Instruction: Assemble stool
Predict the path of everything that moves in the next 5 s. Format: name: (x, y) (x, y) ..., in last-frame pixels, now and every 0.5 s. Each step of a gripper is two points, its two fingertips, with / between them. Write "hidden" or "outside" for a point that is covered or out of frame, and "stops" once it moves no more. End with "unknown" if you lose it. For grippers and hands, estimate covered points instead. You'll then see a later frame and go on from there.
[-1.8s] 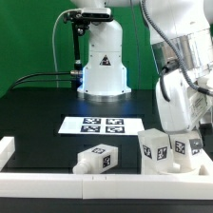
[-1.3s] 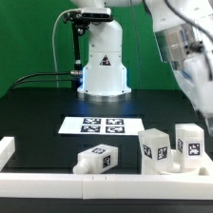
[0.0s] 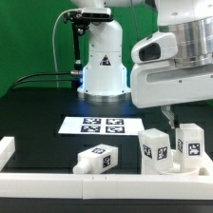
white stool leg: (190, 148) (190, 148) (191, 148) (193, 147) (194, 148) (195, 149) (197, 150) stops
gripper: (181, 126)/outside (181, 138)/outside (182, 141)/(205, 137) (185, 138)/(206, 139) (187, 137)/(204, 141) (192, 135)/(198, 141) (193, 135)/(194, 142) (190, 125)/(211, 135) (187, 124)/outside (186, 124)/outside (191, 131)/outside

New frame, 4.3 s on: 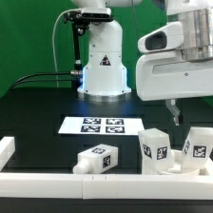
white stool leg: (156, 151) (156, 151) (156, 151) (156, 151) (155, 151) (152, 146) (150, 137) (155, 135) (161, 135) (160, 137) (160, 137)
white stool leg: (197, 150) (197, 150) (197, 150) (197, 150) (196, 151) (191, 150) (183, 149) (173, 149) (164, 151) (162, 153) (162, 153)
round white stool seat: (171, 167) (171, 167) (171, 167) (171, 167) (171, 167) (171, 165) (171, 161) (171, 162) (172, 165) stops
gripper: (187, 123)/outside (187, 129)/outside (190, 132)/outside (201, 144)/(202, 129) (194, 147)/(195, 138) (185, 145)/(197, 140) (170, 138)/(191, 136) (166, 138)/(188, 141) (159, 141)/(176, 148) (147, 129)/(179, 139) (136, 119)/(171, 127)

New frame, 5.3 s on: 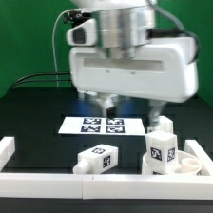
white stool leg: (160, 137) (159, 137) (153, 138) (149, 139) stops
white stool leg: (96, 160) (96, 160) (96, 161) (99, 162) (100, 162) (100, 162) (100, 162) (100, 162) (97, 161) (78, 143) (72, 139)
round white stool seat: (172, 167) (171, 167) (168, 166) (166, 166) stops
gripper: (119, 119)/(154, 125) (94, 128)/(129, 132) (84, 150)/(116, 157) (90, 154)/(109, 158) (99, 156)/(100, 156) (96, 150)/(97, 150) (82, 148)/(108, 153) (77, 157)/(109, 163) (83, 158)/(104, 162) (67, 139)/(84, 139) (63, 136)/(80, 135)

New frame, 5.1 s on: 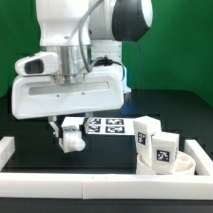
white stool leg: (71, 139) (70, 137) (79, 138) (76, 140) (71, 143) (71, 145) stops
gripper: (62, 137)/(79, 135) (67, 135)/(76, 130) (83, 138)/(82, 132) (82, 138)/(76, 132) (81, 139)/(65, 133) (84, 135)/(66, 123) (84, 134)/(79, 122) (63, 131)/(81, 121) (57, 131)/(84, 123) (53, 142)/(88, 140) (46, 140)/(79, 143)

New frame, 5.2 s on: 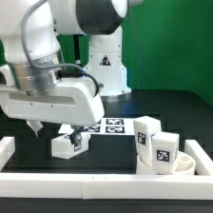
white stool leg: (71, 145) (71, 145) (71, 145) (71, 145) (75, 133) (78, 119) (104, 100) (137, 77) (165, 101) (176, 116) (179, 130)
gripper: (45, 138)/(73, 142) (53, 137)/(77, 141) (58, 137)/(81, 141) (61, 142)/(79, 148) (68, 133)/(80, 136) (70, 118)/(83, 118) (115, 74)/(134, 71) (133, 75)/(153, 71) (163, 98)/(183, 94) (171, 110)/(190, 108) (171, 124)/(190, 122)

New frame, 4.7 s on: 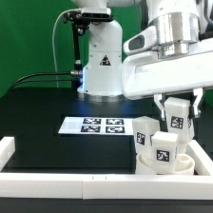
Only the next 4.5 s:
white stool leg: (147, 139) (147, 139) (148, 139) (147, 139) (141, 140) stops
white stool leg: (165, 154) (164, 154) (166, 154) (167, 154) (169, 152) stops
white stool leg: (179, 125) (180, 133) (181, 137) (180, 139) (174, 137) (171, 137) stops
gripper: (172, 117)/(191, 115) (173, 128)/(192, 126) (175, 133)/(194, 132) (175, 134)/(194, 133) (165, 134)/(203, 133) (158, 117)/(196, 115) (157, 116)/(195, 114) (158, 114)/(189, 107) (168, 119)/(184, 111) (168, 137)/(187, 128)

